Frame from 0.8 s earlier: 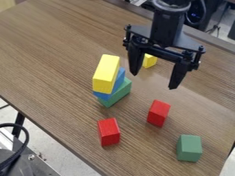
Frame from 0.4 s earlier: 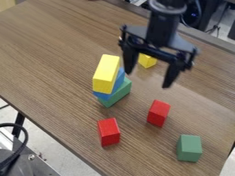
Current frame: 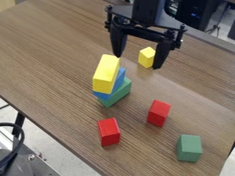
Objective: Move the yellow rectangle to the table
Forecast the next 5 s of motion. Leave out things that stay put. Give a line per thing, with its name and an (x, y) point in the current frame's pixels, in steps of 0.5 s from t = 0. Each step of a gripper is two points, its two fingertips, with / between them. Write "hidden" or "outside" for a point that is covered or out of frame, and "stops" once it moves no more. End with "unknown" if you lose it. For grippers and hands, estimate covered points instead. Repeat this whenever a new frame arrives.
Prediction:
yellow rectangular block: (106, 74) (106, 74) (106, 74) (106, 74) (106, 74) (106, 74) (111, 75) (120, 68) (129, 61) (162, 77) (163, 93)
black robot gripper: (118, 57)/(155, 69) (105, 57)/(142, 65) (94, 57)/(131, 62) (89, 60)/(125, 65) (86, 62)/(122, 67) (90, 70)/(125, 75) (97, 76)/(126, 80) (107, 69)/(134, 74) (116, 61)/(141, 68) (149, 75)/(174, 84) (151, 91)/(175, 101)

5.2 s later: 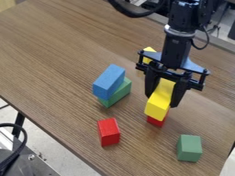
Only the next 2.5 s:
yellow rectangular block: (160, 99) (159, 103) (160, 106) stops
black robot gripper: (149, 98)/(173, 107) (147, 101)/(172, 110) (146, 100)/(175, 111) (142, 92)/(176, 104) (136, 76)/(172, 88) (127, 71)/(162, 83)

